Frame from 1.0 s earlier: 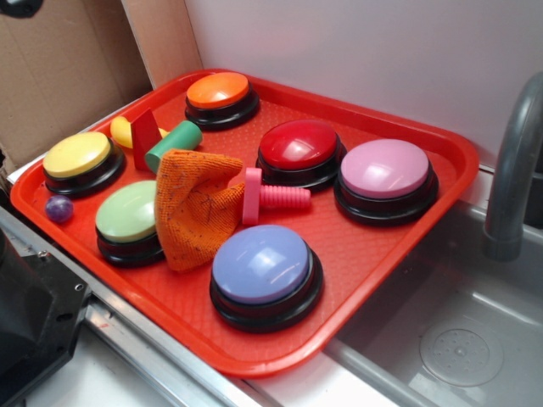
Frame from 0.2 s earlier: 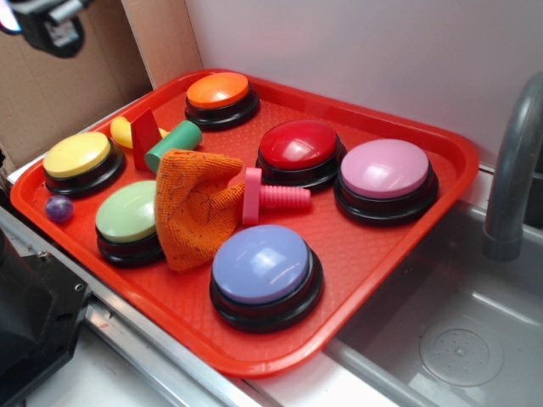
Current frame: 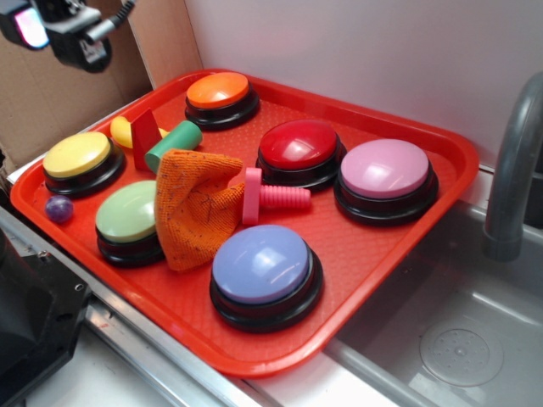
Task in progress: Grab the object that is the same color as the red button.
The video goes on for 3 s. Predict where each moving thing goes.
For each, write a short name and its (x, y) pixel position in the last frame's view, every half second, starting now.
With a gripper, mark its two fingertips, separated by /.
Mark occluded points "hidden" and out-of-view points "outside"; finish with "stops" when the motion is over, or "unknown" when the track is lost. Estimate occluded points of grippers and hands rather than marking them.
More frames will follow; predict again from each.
red triangular block: (146, 142) (146, 142) (146, 142) (143, 142) (141, 143) (145, 113) (147, 95)
robot's right gripper: (35, 35)/(84, 50) (69, 76)/(124, 89) (98, 103)/(150, 117) (114, 123)/(162, 136) (126, 126)/(148, 131) (132, 118)/(148, 122) (143, 42)/(160, 45)

